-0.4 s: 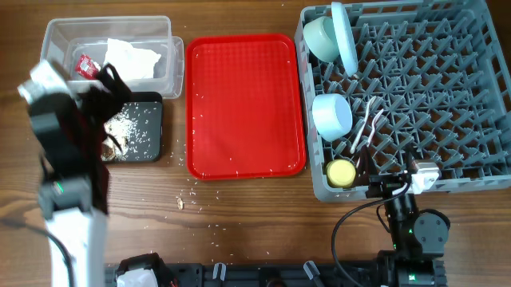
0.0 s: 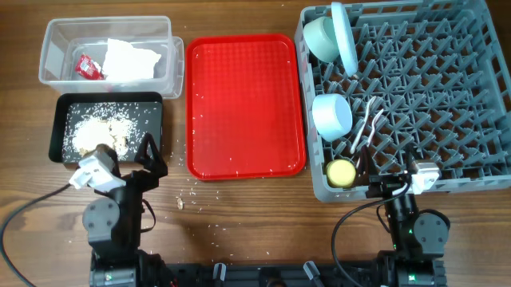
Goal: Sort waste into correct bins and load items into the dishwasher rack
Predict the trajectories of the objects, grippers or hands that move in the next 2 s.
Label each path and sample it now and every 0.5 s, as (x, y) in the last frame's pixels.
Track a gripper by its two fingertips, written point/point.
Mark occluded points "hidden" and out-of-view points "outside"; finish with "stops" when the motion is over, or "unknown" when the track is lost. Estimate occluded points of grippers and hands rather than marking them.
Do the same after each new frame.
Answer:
robot's left gripper: (113, 149)/(148, 134) (120, 156)/(160, 149) stops

